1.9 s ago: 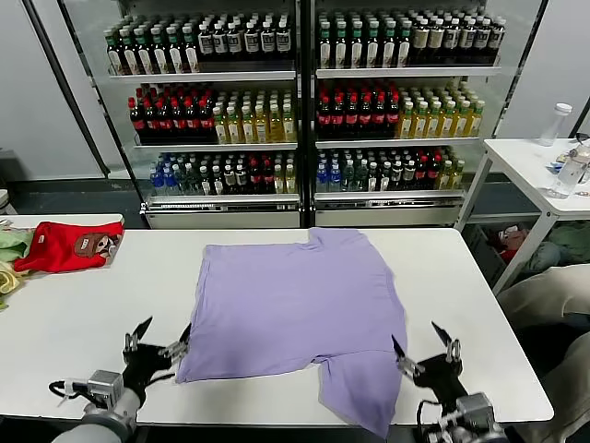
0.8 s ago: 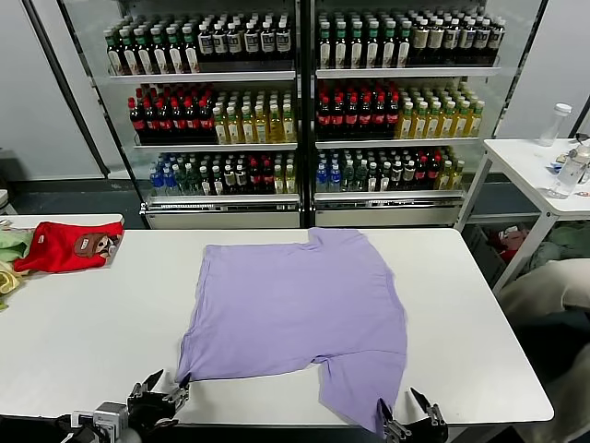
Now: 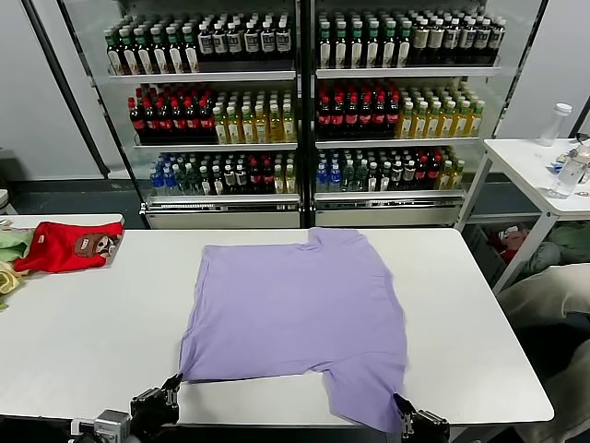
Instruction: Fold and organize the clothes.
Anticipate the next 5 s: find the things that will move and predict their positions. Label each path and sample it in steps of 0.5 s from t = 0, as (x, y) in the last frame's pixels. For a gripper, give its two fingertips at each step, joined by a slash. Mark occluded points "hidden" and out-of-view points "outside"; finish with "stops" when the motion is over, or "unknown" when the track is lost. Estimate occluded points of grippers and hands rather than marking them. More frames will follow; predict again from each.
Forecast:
purple T-shirt: (302, 317) (300, 330) (298, 314) (296, 307) (295, 302) (295, 301) (295, 301) (295, 301) (294, 314) (290, 330) (289, 334)
robot's left gripper: (178, 376)/(181, 377) (167, 390)/(169, 390) (170, 359)/(172, 360) (188, 331)/(190, 331) (188, 312)/(190, 312) (176, 313)/(188, 316) (171, 335)/(204, 340) (184, 344)/(199, 345) (186, 351)/(189, 351) (162, 367)/(170, 369) (140, 320)/(172, 325)
robot's right gripper: (400, 397)/(397, 398) (405, 398)/(402, 399) (402, 344)/(399, 344) (391, 317)/(388, 318) (385, 305)/(383, 306) (398, 309)/(380, 313) (407, 335)/(377, 341) (393, 346)/(383, 348) (399, 365)/(396, 365) (406, 373)/(396, 376) (411, 296)/(380, 300)

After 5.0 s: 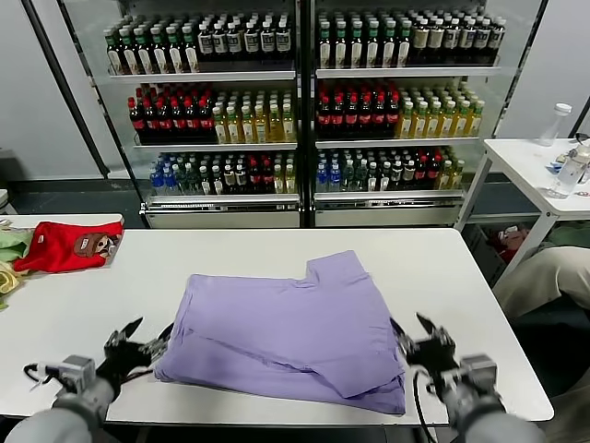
purple T-shirt: (289, 334) (289, 334) (289, 334) (289, 334) (288, 333) (284, 336) (282, 341) (281, 345) (275, 347) (263, 346) (250, 344)
robot's left gripper: (140, 320)/(172, 325) (158, 284)/(191, 289) (170, 274)/(198, 279) (179, 274)/(197, 278) (193, 276)/(195, 276) (182, 274)/(183, 274) (179, 296)/(180, 296) (173, 305)/(180, 306) (164, 315)/(191, 319) (169, 327)/(194, 326) (180, 329)/(185, 329)
robot's right gripper: (411, 296)/(380, 300) (387, 249)/(355, 251) (368, 253)/(339, 253) (358, 254)/(341, 254) (353, 250)/(351, 250) (372, 263)/(370, 263) (373, 298)/(370, 298) (377, 317)/(370, 318) (388, 326)/(359, 331) (393, 329)/(354, 337) (394, 329)/(355, 338)

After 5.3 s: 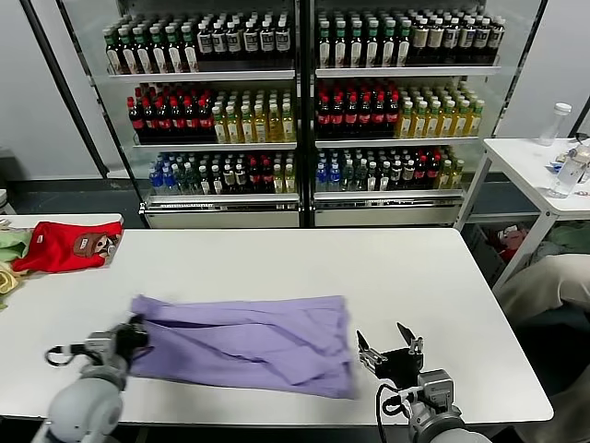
purple T-shirt: (242, 343) (242, 342) (242, 340) (241, 339) (241, 341) (241, 341) (238, 341) (232, 341) (175, 333) (157, 325) (212, 329)
robot's left gripper: (140, 316)/(143, 316) (115, 296)/(118, 296) (226, 298)/(229, 298) (262, 296)/(273, 296) (189, 296)/(222, 297) (164, 331)/(199, 330) (181, 337)/(200, 335) (182, 335)/(184, 334) (69, 297)/(72, 297) (166, 297)/(168, 297) (246, 281)/(263, 284)

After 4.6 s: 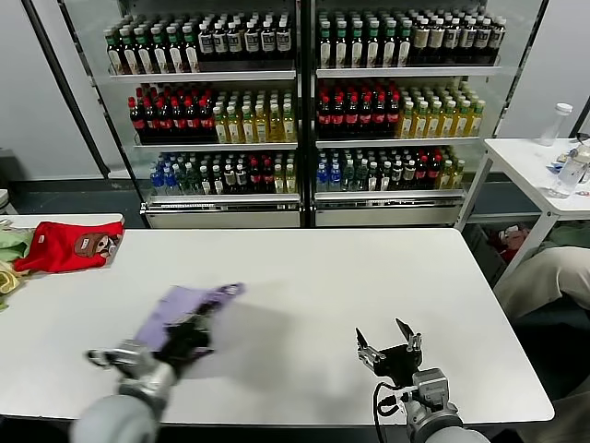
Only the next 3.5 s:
purple T-shirt: (183, 323) (219, 330) (240, 334) (240, 334) (255, 331) (293, 325) (313, 323) (315, 323)
robot's left gripper: (202, 301)/(205, 301) (234, 273)/(256, 277) (171, 272)/(212, 279) (162, 278)/(202, 285) (155, 278)/(196, 285) (157, 280)/(197, 287) (166, 285)/(205, 292) (174, 278)/(212, 286)
robot's right gripper: (396, 322)/(357, 332) (396, 316)/(356, 327) (353, 310)/(317, 317) (305, 321)/(276, 325) (286, 322)/(277, 322) (327, 302)/(324, 302) (379, 300)/(365, 302) (421, 282)/(385, 288)

